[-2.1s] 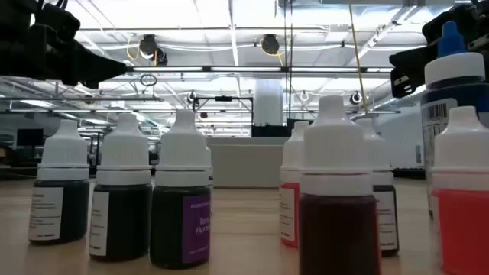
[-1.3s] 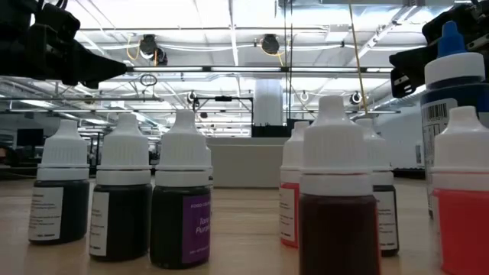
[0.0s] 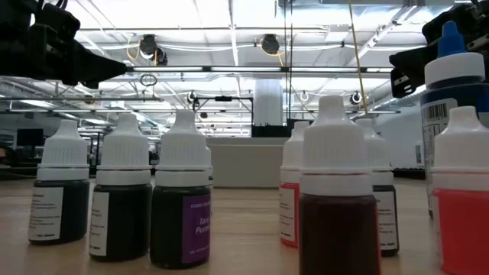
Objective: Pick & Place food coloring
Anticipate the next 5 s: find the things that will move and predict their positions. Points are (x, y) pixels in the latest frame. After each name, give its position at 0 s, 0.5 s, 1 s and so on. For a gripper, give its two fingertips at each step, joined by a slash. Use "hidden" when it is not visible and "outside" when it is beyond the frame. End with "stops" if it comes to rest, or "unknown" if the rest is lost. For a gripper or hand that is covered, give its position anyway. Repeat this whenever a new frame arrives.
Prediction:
robot's left gripper: (129, 69)/(128, 68) (129, 69)/(128, 68) (129, 69)/(128, 68) (129, 69)/(128, 68) (129, 57)/(128, 54) (131, 52)/(129, 49) (131, 59)/(130, 56) (130, 65)/(129, 62) (129, 73)/(128, 71) (130, 63)/(129, 61) (130, 63)/(129, 60)
robot's right gripper: (394, 63)/(394, 63) (394, 63)/(394, 63) (394, 63)/(394, 63) (393, 63)/(393, 63) (391, 64)/(391, 64) (381, 36)/(381, 36) outside outside outside outside outside

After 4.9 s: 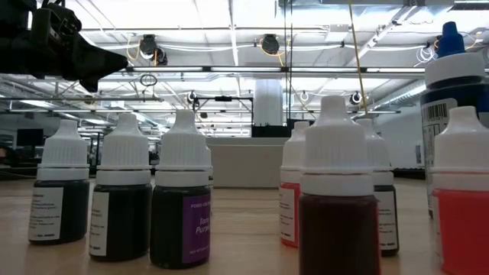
black-capped food coloring bottle: hidden hidden hidden hidden hidden hidden (450, 44) (394, 65) (290, 78) (237, 99) (217, 125)
robot's left gripper: (130, 63)/(129, 60) (130, 63)/(129, 61) (130, 63)/(129, 61) (130, 62)/(129, 60) (130, 62)/(129, 59) (131, 63)/(130, 61) (131, 59)/(130, 57) (131, 53)/(129, 51) stops
robot's right gripper: outside outside outside outside outside outside outside (378, 32)/(375, 36) (271, 46)/(272, 51) (224, 61)/(225, 64) (215, 94)/(217, 95)

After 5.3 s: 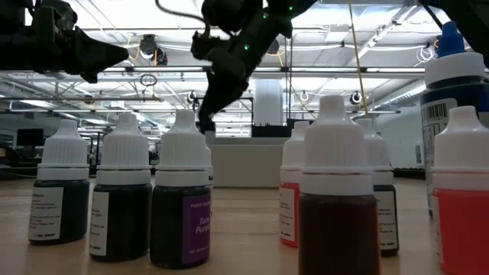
robot's left gripper: (131, 54)/(130, 52) (131, 55)/(130, 53) (131, 55)/(130, 53) (131, 55)/(130, 53) (132, 61)/(132, 59) (132, 62)/(132, 61) stops
robot's right gripper: (209, 113)/(211, 113) (204, 128)/(206, 128) (201, 126)/(205, 127) (221, 71)/(224, 74) outside outside outside/(454, 21) outside outside outside outside

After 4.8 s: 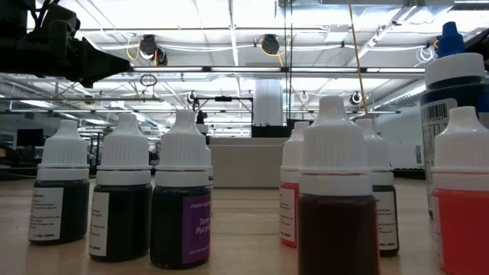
purple-capped food coloring bottle: hidden hidden (483, 82) (393, 55) (285, 53) (222, 85) (208, 118) (204, 126) (203, 129) (199, 139) (199, 141)
robot's left gripper: (133, 66)/(132, 64) (133, 66)/(132, 64) (133, 65)/(132, 64) (133, 65)/(132, 64) (133, 65)/(132, 64) (132, 61)/(132, 59) (132, 58)/(132, 57) stops
robot's right gripper: outside outside outside/(484, 66) (391, 10)/(381, 21) (292, 22)/(290, 29) (232, 58)/(234, 61) (220, 93)/(223, 95) (214, 97)/(217, 100) (209, 104)/(212, 105) (209, 127)/(213, 127) (200, 122)/(207, 123)

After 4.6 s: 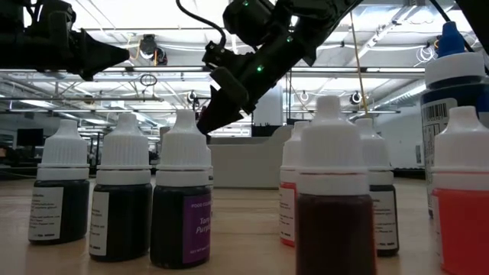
robot's left gripper: (132, 55)/(132, 54) (132, 56)/(132, 54) (134, 78)/(132, 77) (143, 119)/(143, 119) (154, 145)/(154, 145) (174, 160)/(174, 160) (181, 164)/(181, 164) (173, 160)/(174, 160) (174, 155)/(175, 156) (176, 153)/(177, 154) (177, 152)/(178, 153)
robot's right gripper: (207, 127)/(211, 127) (201, 120)/(208, 121) (240, 98)/(247, 97) (294, 86)/(295, 85) (320, 127)/(320, 127) (308, 137)/(308, 137) (306, 136)/(306, 136) (285, 73)/(285, 73) (218, 48)/(218, 48) (200, 81)/(211, 86) (205, 99)/(217, 102)

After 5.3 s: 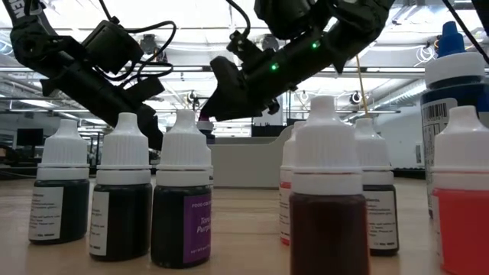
robot's left gripper: (177, 152)/(178, 152) (178, 152)/(178, 152) (178, 152)/(178, 152) (178, 152)/(178, 152) (178, 152)/(178, 152) (178, 152)/(178, 152) (178, 152)/(178, 152) (172, 159)/(172, 160) (158, 159)/(158, 161) stops
robot's right gripper: (211, 110)/(224, 112) (200, 116)/(213, 120) (202, 120)/(212, 121) (199, 114)/(205, 116) (199, 114)/(206, 116) (197, 111)/(206, 115) (219, 64)/(230, 68) outside outside outside outside

